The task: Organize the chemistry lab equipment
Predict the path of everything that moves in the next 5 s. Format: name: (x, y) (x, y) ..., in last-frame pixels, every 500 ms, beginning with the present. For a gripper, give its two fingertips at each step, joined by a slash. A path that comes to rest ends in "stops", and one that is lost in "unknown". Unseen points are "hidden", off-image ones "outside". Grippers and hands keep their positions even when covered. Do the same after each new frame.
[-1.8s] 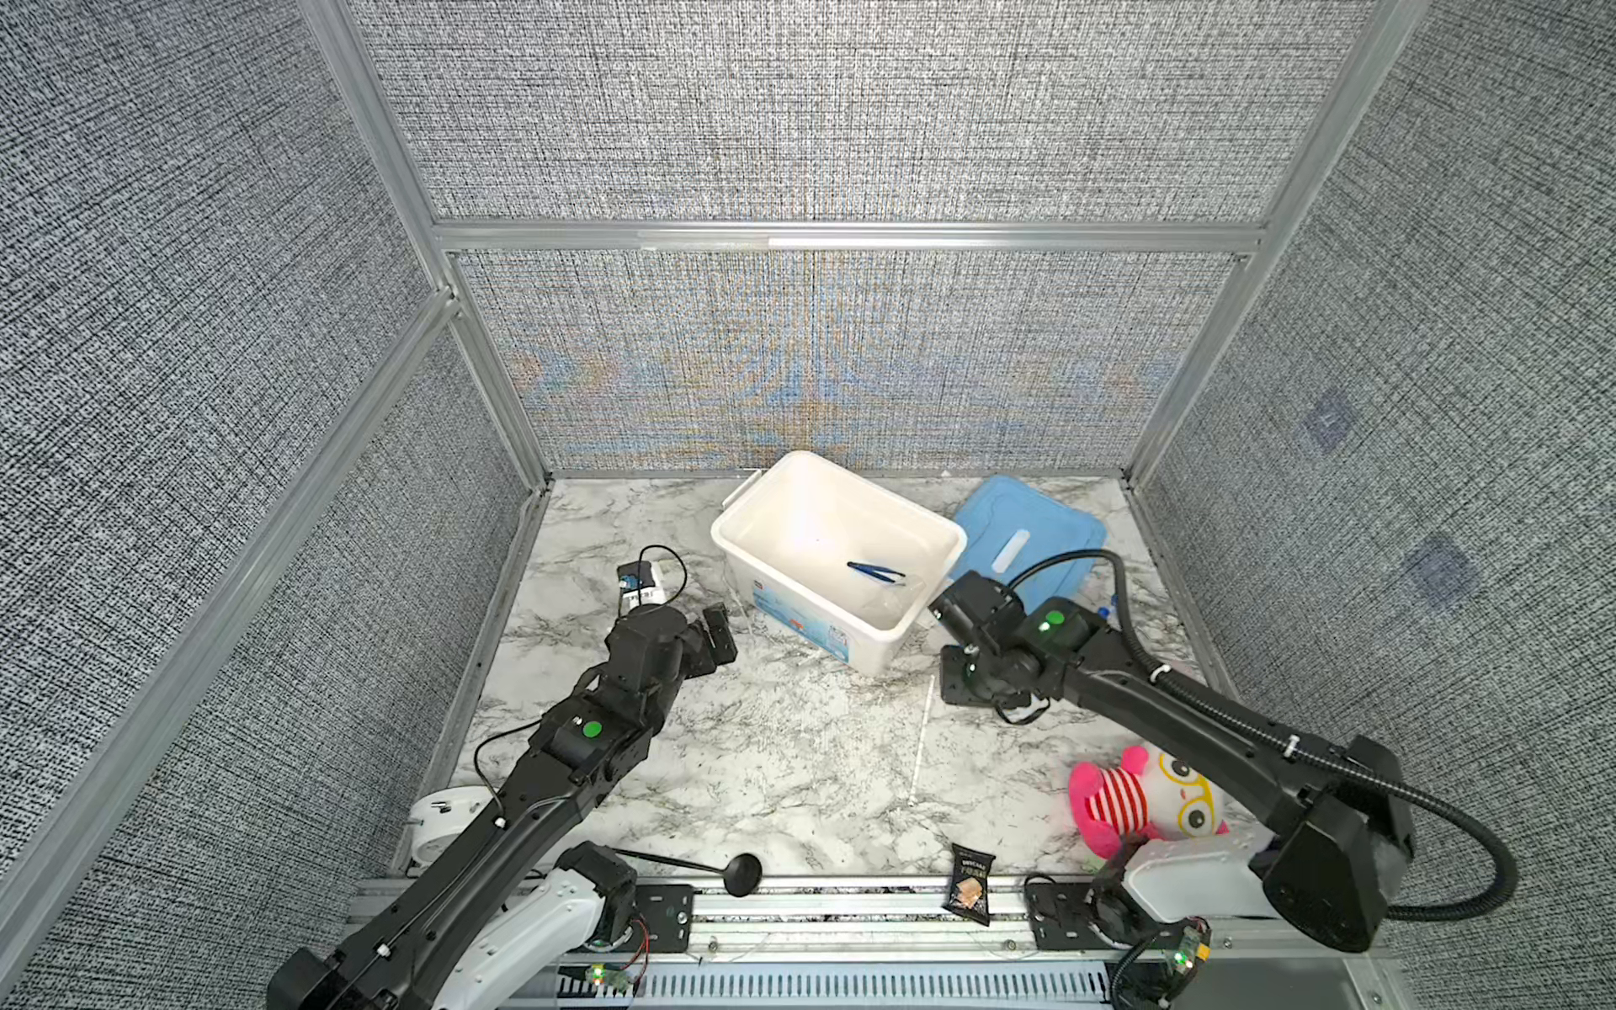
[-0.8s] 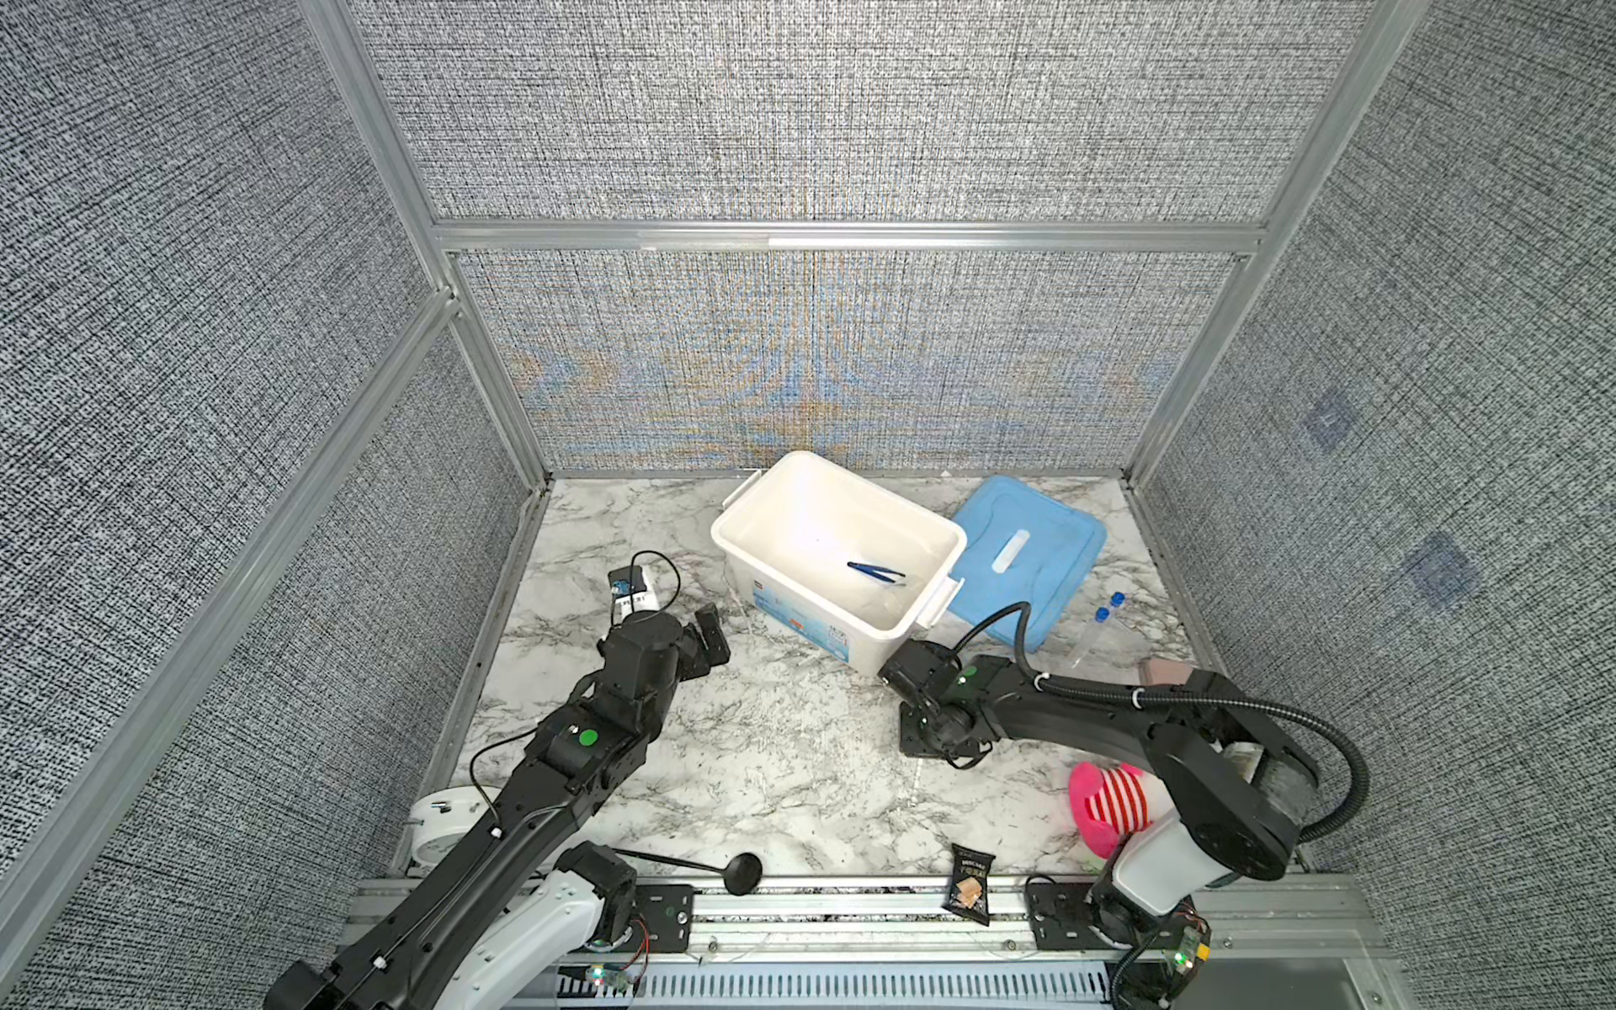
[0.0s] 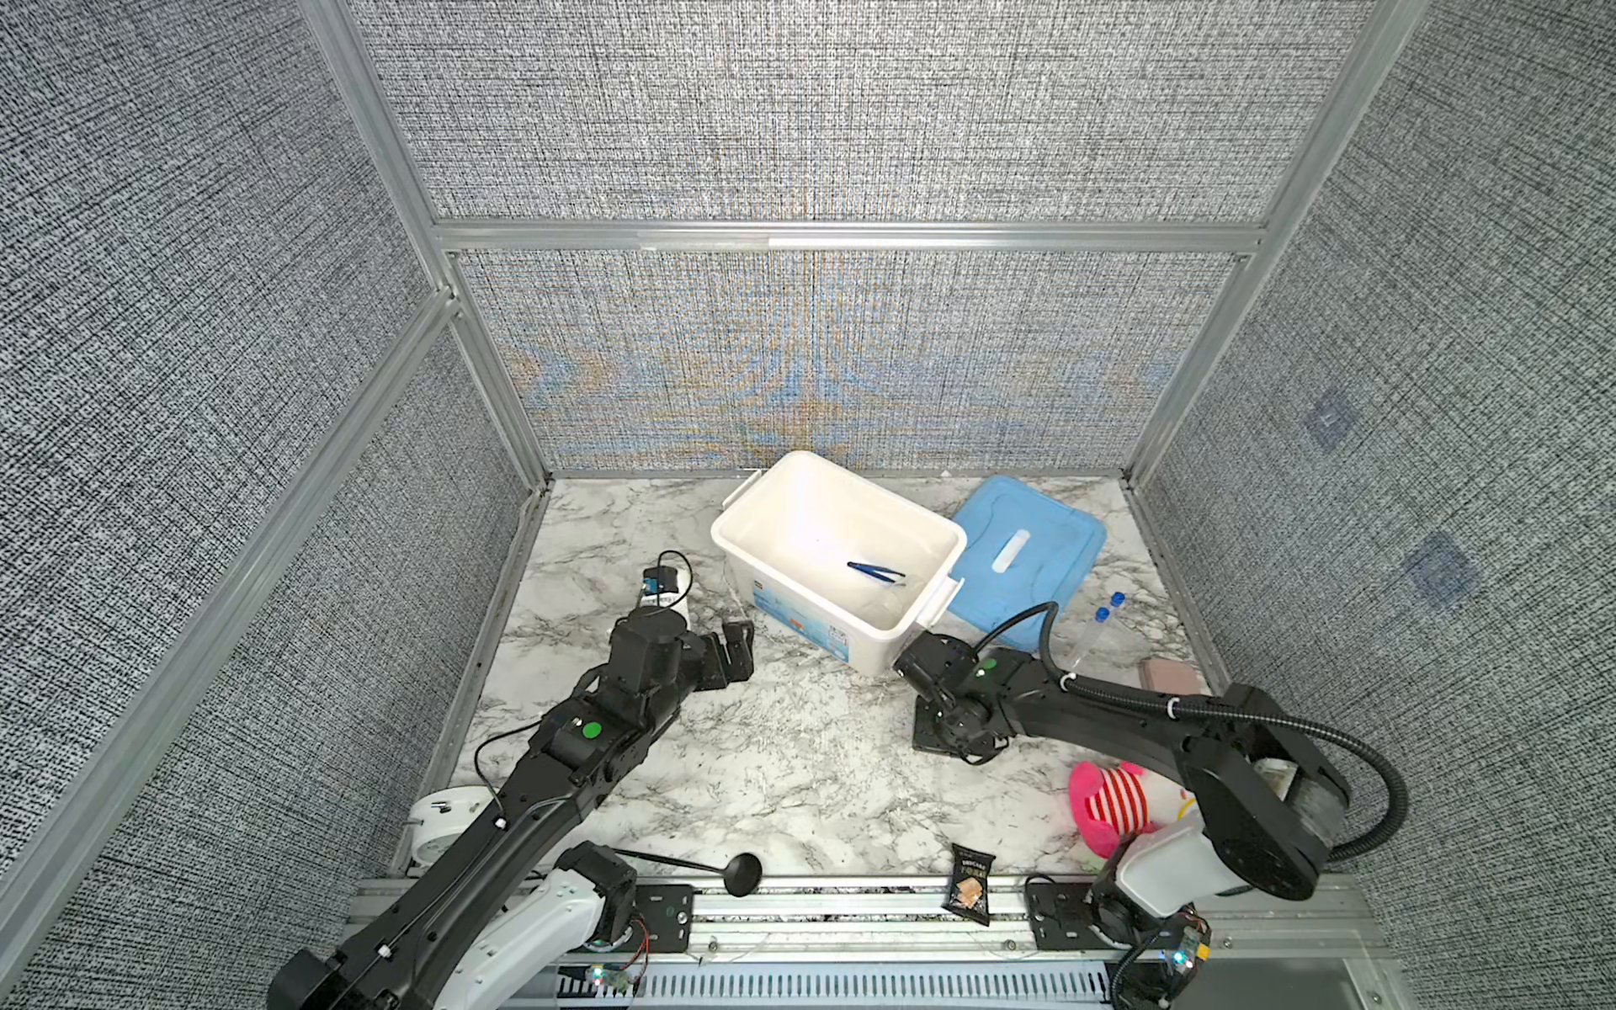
thin white rod: (922, 737) (914, 740) (906, 745) (901, 748) (899, 750) (899, 750) (910, 748) (917, 751) (908, 747) (892, 733) (880, 716)
robot's left gripper: (688, 634)/(750, 626) (802, 728)/(850, 746) (810, 758)/(860, 778) (799, 762)/(850, 783) (797, 762)/(848, 785) (793, 760)/(844, 783) (790, 757)/(841, 780) (795, 757)/(846, 780) (824, 758)/(871, 781) (837, 759)/(880, 786) (853, 763)/(886, 785)
robot's right gripper: (938, 740)/(939, 740) (938, 748)/(939, 748) (921, 744)/(938, 752) (900, 743)/(928, 755) (915, 753)/(928, 759) (900, 736)/(924, 745) (910, 750)/(922, 753) (921, 752)/(923, 752) (915, 759)/(916, 761) (911, 753)/(912, 755) (899, 747)/(900, 748)

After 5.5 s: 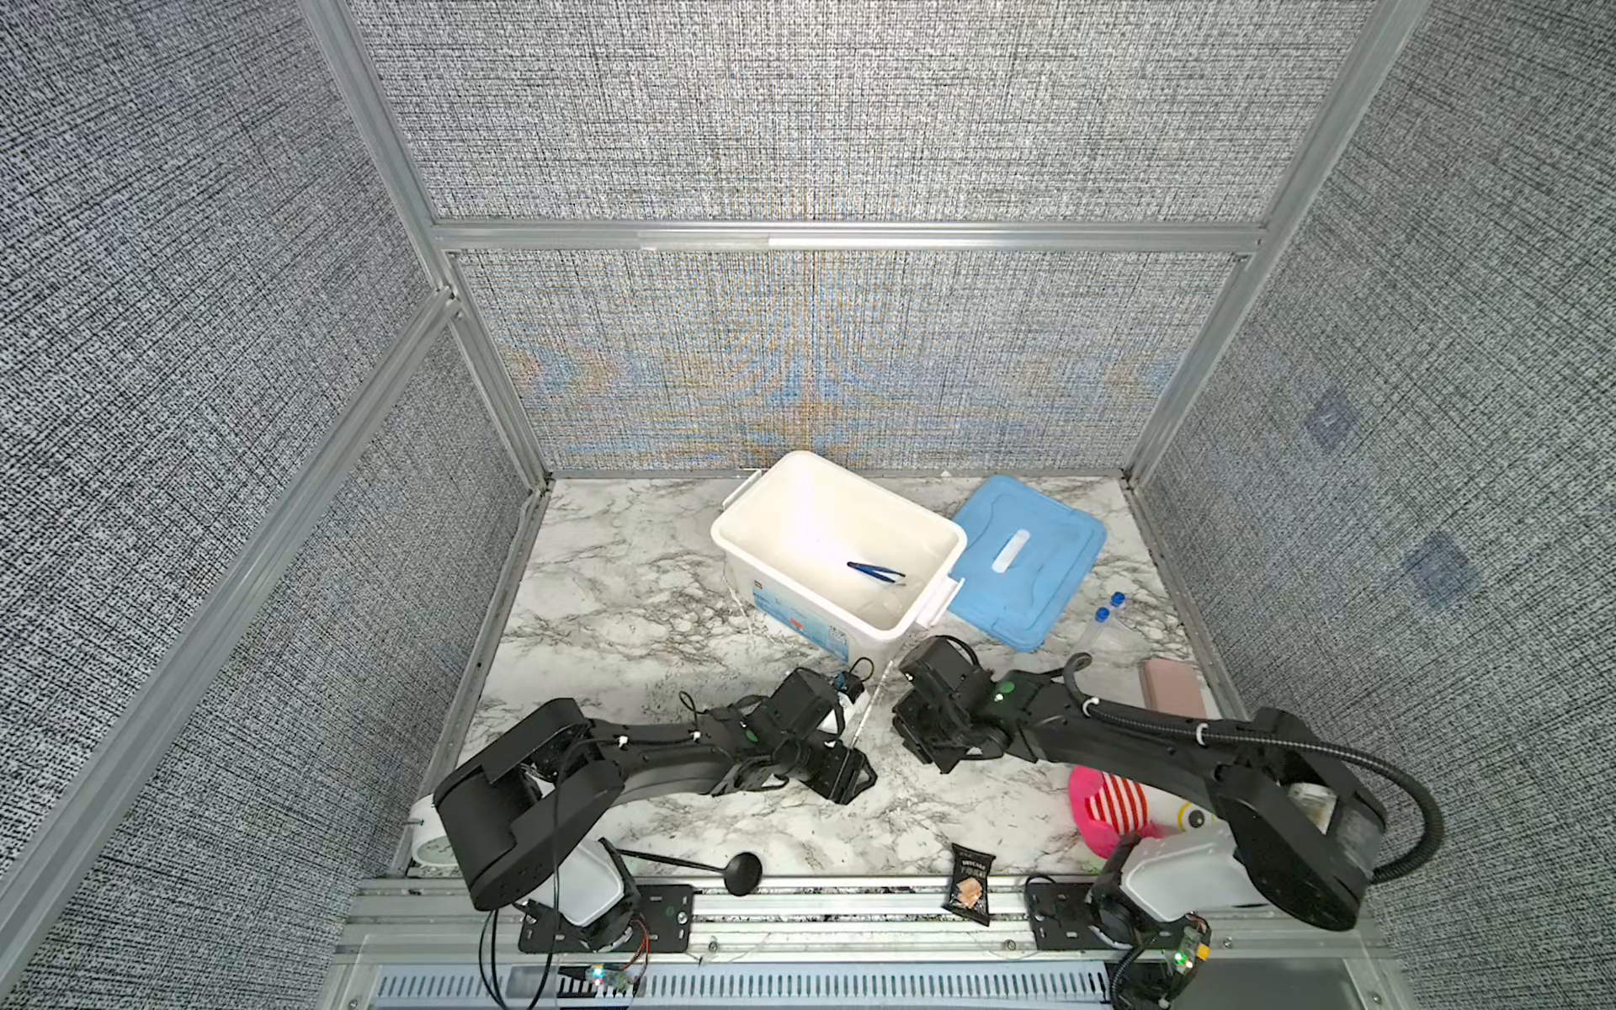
thin white rod: (874, 699) (872, 700) (866, 702) (866, 702) (866, 701) (865, 693) (861, 677) (858, 677) (851, 677) (843, 689) (834, 710)
robot's left gripper: (843, 762)/(875, 781) (827, 752)/(855, 769) (842, 761)/(854, 772) (851, 773)/(854, 775) (851, 776)/(852, 777) (834, 739)/(851, 756) (776, 686)/(809, 695) (740, 668)/(778, 667) (726, 665)/(764, 660) (728, 673)/(770, 666) (742, 683)/(784, 672)
robot's right gripper: (894, 728)/(903, 740) (944, 729)/(958, 748) (967, 705)/(980, 724) (957, 707)/(971, 726) (936, 708)/(961, 737) (924, 709)/(949, 738) (914, 720)/(942, 722) (898, 724)/(916, 707) (888, 716)/(895, 707) (873, 724)/(876, 718) (860, 734)/(861, 730)

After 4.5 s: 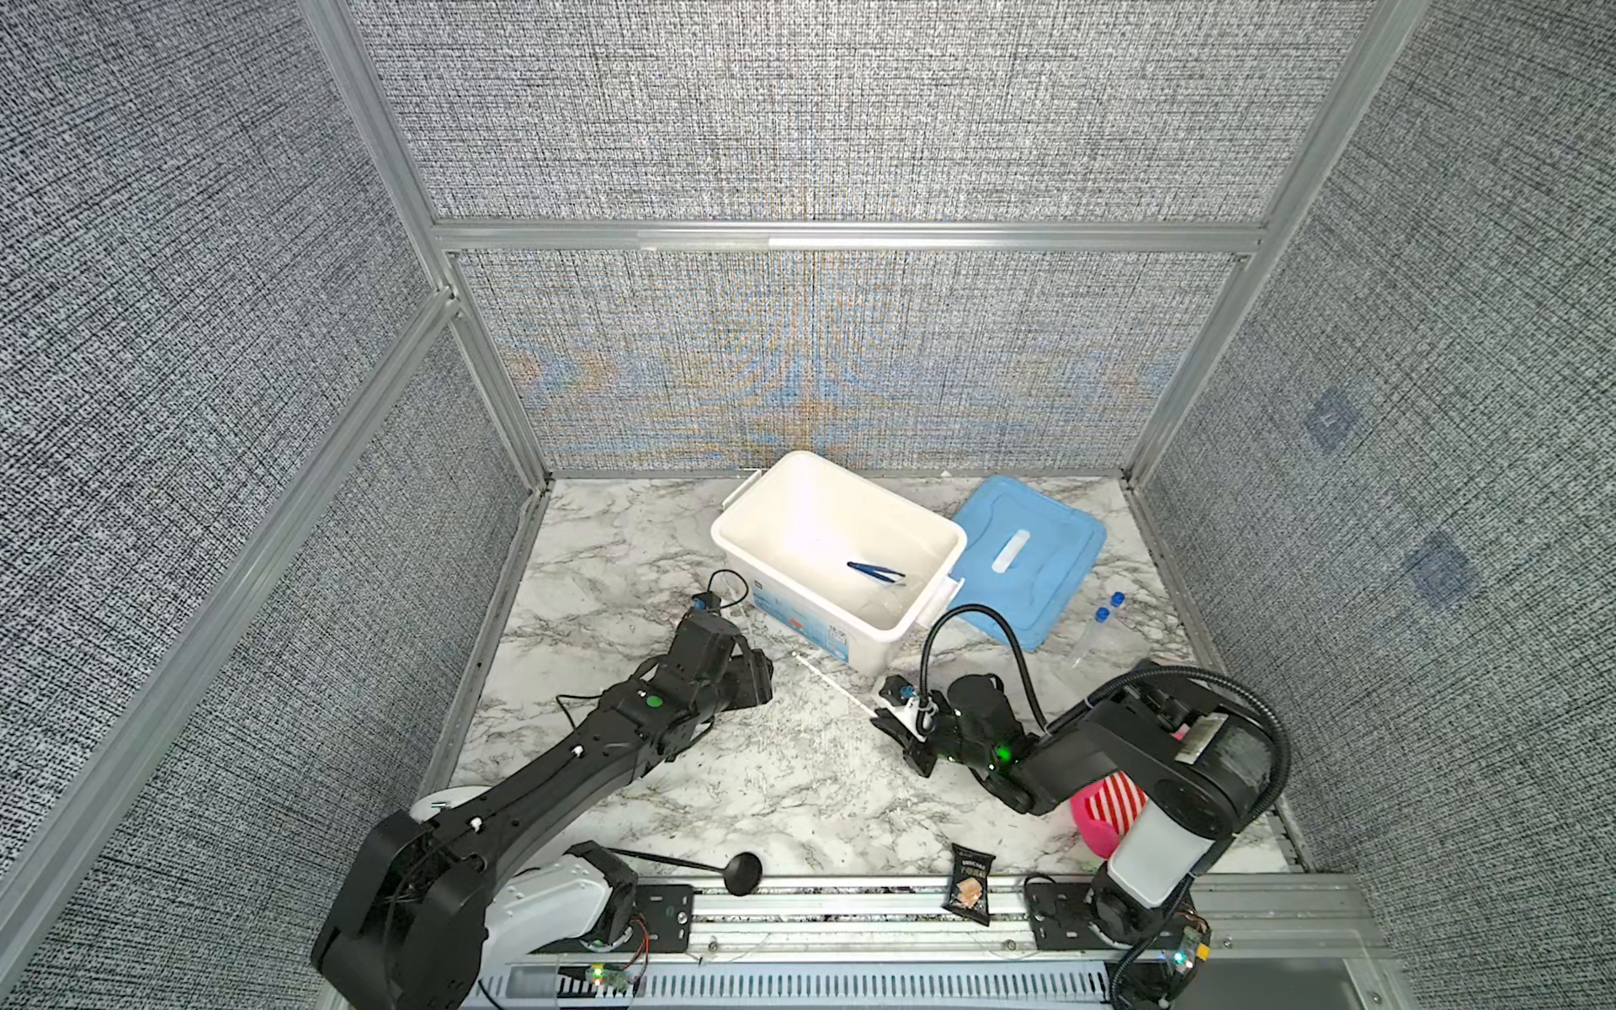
thin white rod: (843, 689) (834, 710) (828, 721) (828, 720) (828, 720) (825, 720) stops
robot's right gripper: (873, 724)/(876, 718) (860, 734)/(861, 730) (850, 734)/(851, 731) (838, 723)/(839, 722) (839, 735)/(848, 719) (844, 744)/(848, 736) (845, 743)/(846, 741) (841, 737)/(842, 736) (831, 732)/(831, 731) (823, 720)/(825, 718) (830, 764)/(838, 748)

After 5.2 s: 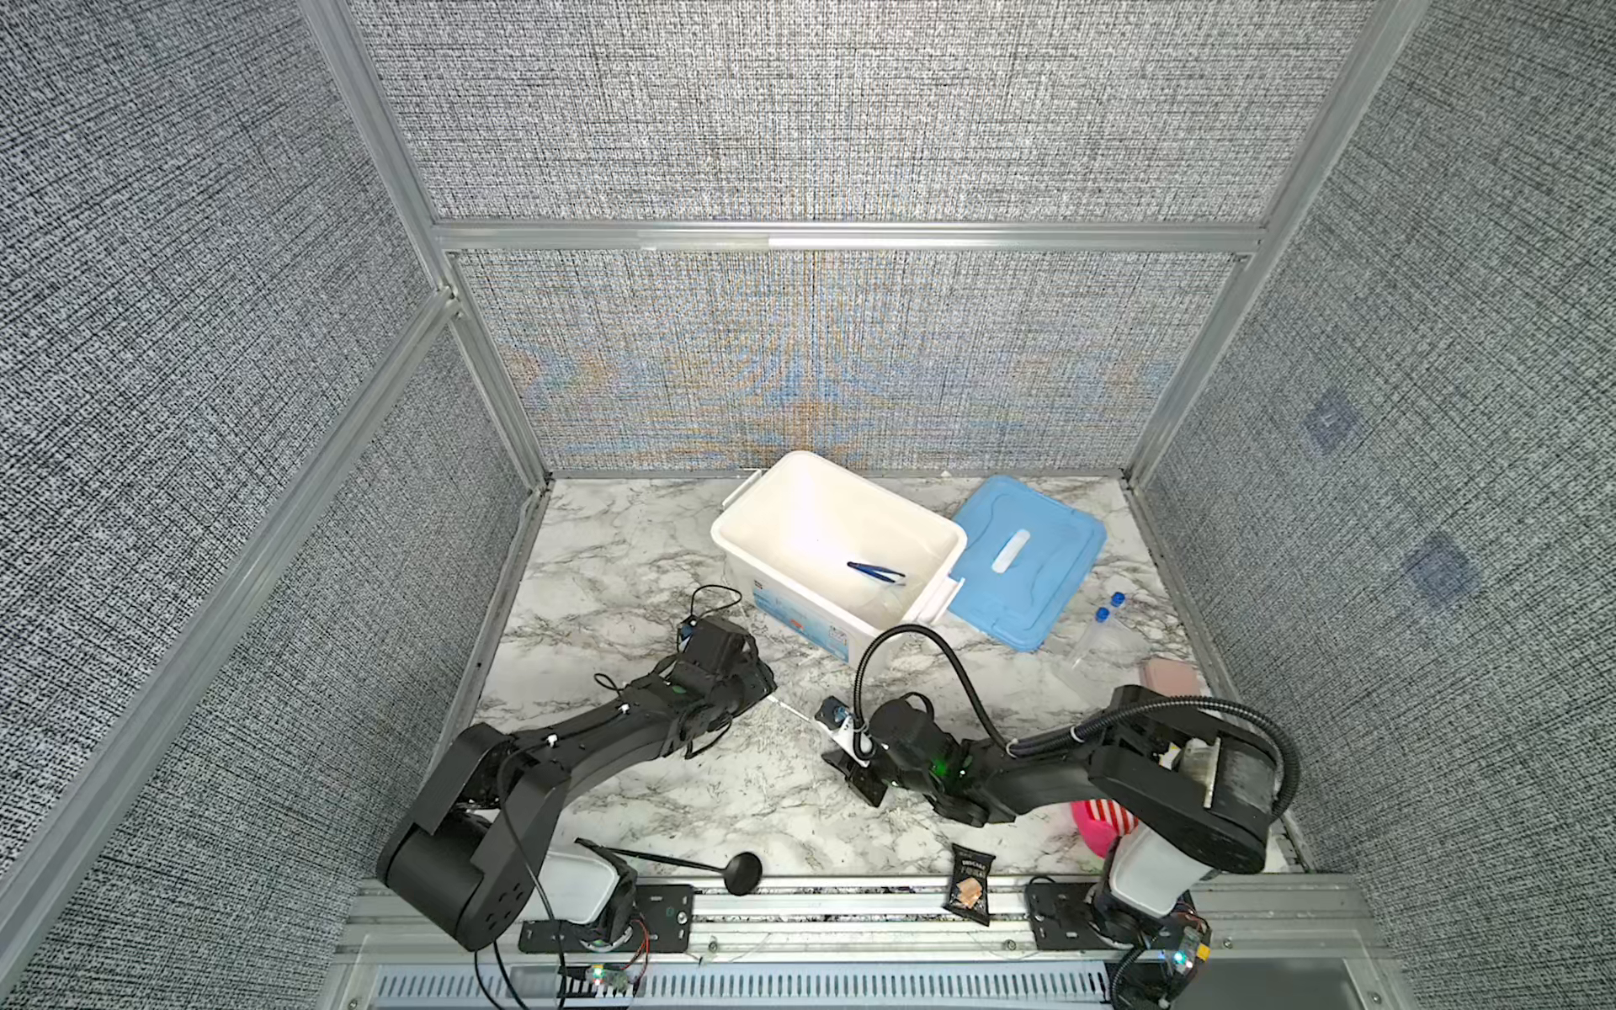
thin white rod: (813, 720) (813, 722) (811, 722) (808, 725) (805, 722) (800, 707) (795, 692) (798, 679) stops
robot's left gripper: (737, 696)/(770, 673) (735, 698)/(768, 675) (733, 699)/(766, 675) (732, 701)/(768, 675) (737, 699)/(770, 671) (757, 690)/(782, 662) (771, 692)/(789, 665) (753, 703)/(775, 676) stops
robot's right gripper: (825, 759)/(833, 744) (837, 750)/(847, 730) (823, 741)/(828, 733) (823, 737)/(824, 736) (820, 734)/(820, 733) (799, 716)/(799, 715) (789, 711)/(789, 711) (827, 725)/(846, 703) (830, 700)/(834, 695) (816, 704)/(817, 703) (785, 719)/(785, 718)

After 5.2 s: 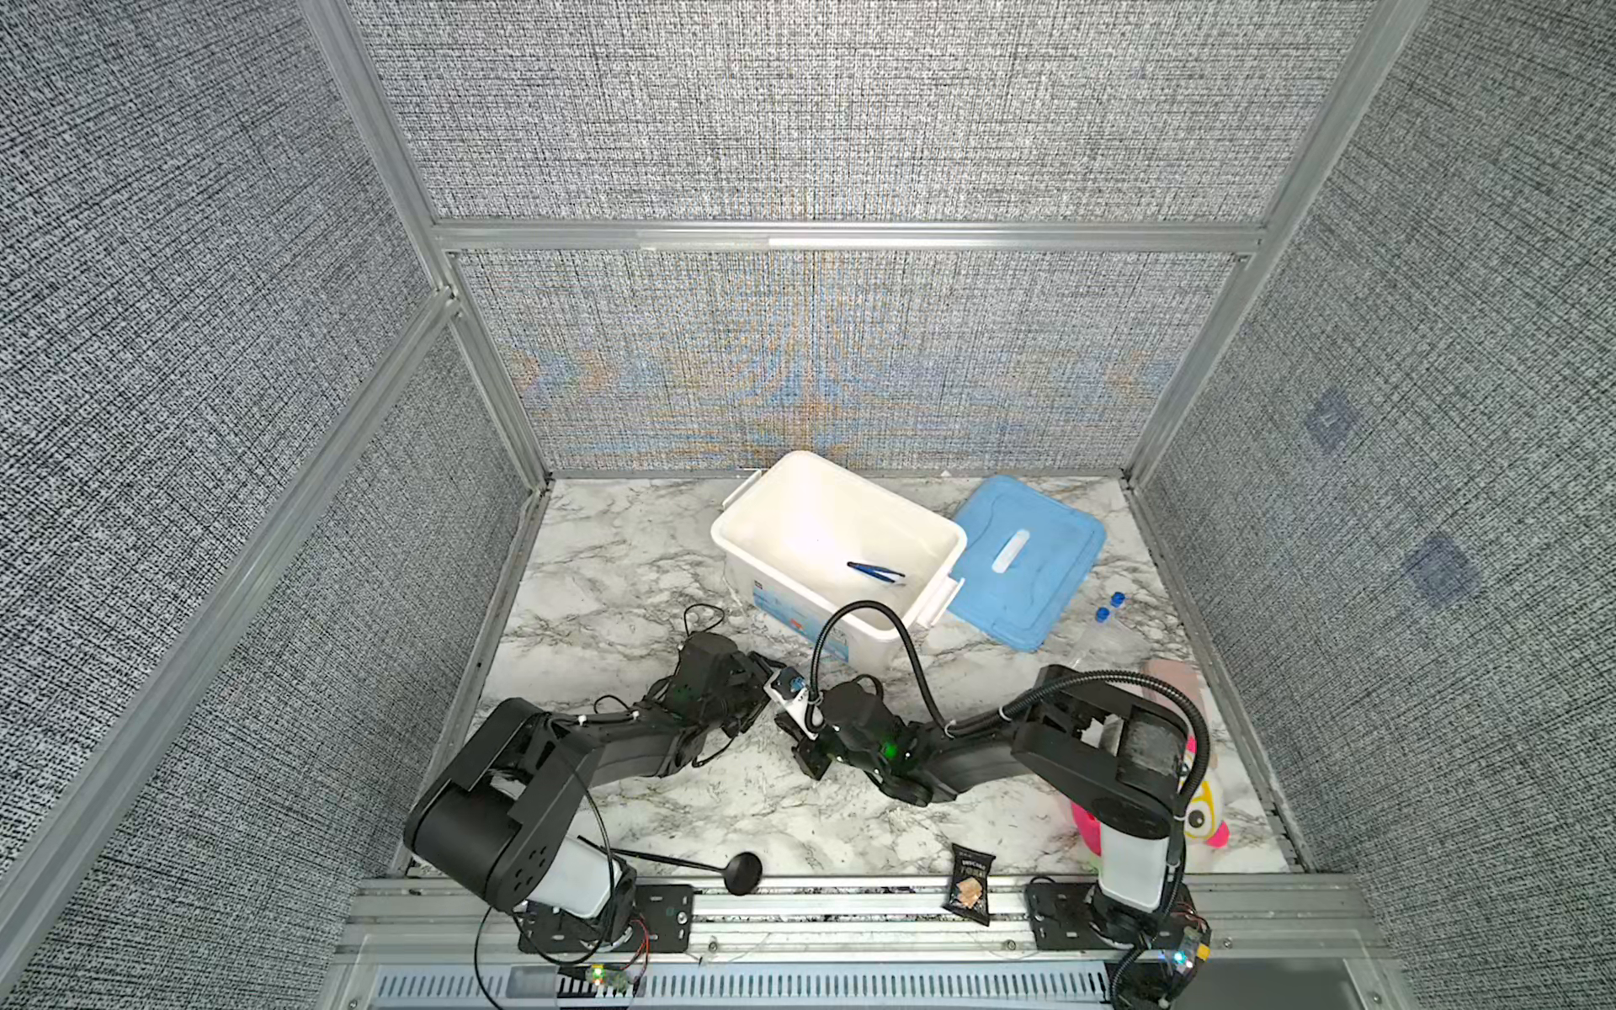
thin white rod: (788, 682) (788, 682) (785, 672) (780, 672) (776, 676) (768, 688) (755, 722) (723, 746) (699, 761) stops
robot's left gripper: (765, 698)/(785, 672) (767, 699)/(785, 674) (736, 700)/(757, 674) (670, 688)/(699, 660) (655, 703)/(686, 673) (674, 708)/(704, 678) (691, 707)/(719, 675) (695, 707)/(721, 676) (684, 712)/(711, 682) (653, 670)/(681, 635) (612, 704)/(639, 655)
robot's right gripper: (776, 721)/(777, 720) (777, 721)/(783, 713) (798, 687)/(815, 674) (807, 730)/(825, 716) (805, 735)/(818, 726) (811, 733)/(812, 733) (795, 734)/(795, 734) (761, 759)/(776, 747) (734, 785)/(751, 766) (712, 801)/(730, 775) (714, 802)/(722, 788)

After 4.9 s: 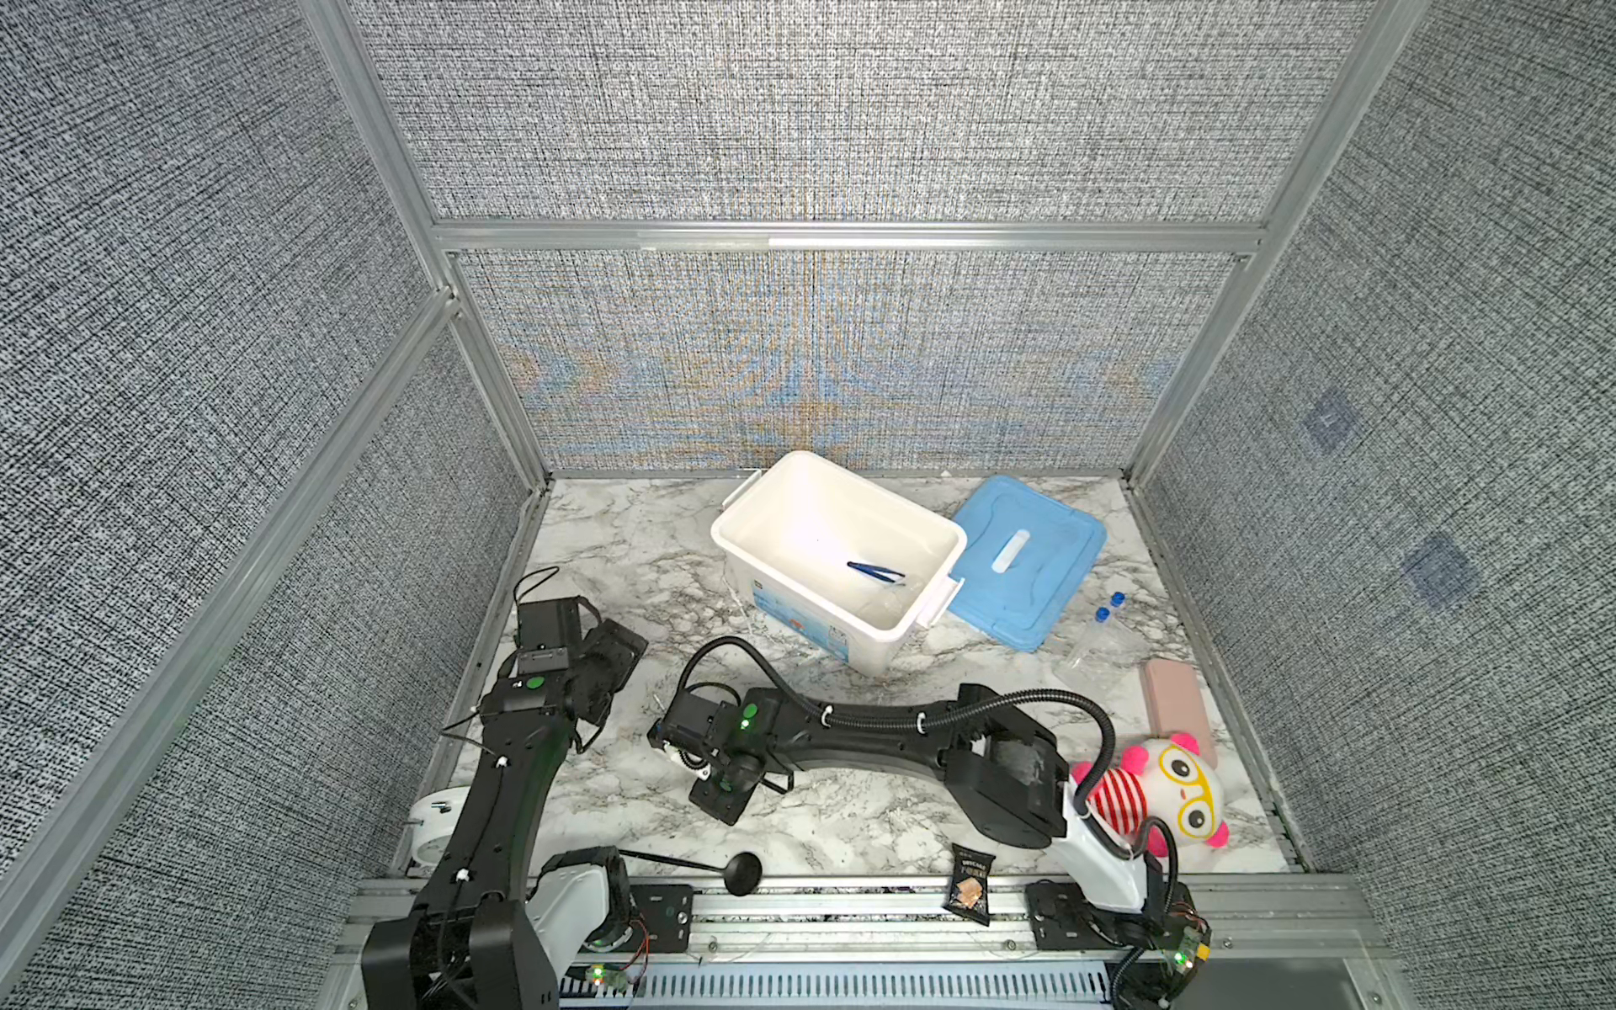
thin white rod: (697, 755) (697, 750) (697, 746) (701, 743) (710, 737) (713, 733) stops
robot's left gripper: (612, 687)/(640, 639) (629, 743)/(655, 693) (630, 741)/(657, 692) (626, 741)/(654, 692) (647, 739)/(671, 694) (662, 738)/(688, 694) (659, 738)/(686, 695) (655, 735)/(682, 692) (652, 734)/(679, 690) (637, 722)/(662, 677) (636, 725)/(661, 680)
robot's right gripper: (712, 804)/(722, 787) (734, 792)/(736, 788) (751, 790)/(756, 783) (757, 789)/(760, 785) (760, 782)/(761, 781) (758, 776)/(758, 775) (773, 778)/(782, 767) (781, 783)/(787, 774) (781, 775)/(785, 770) stops

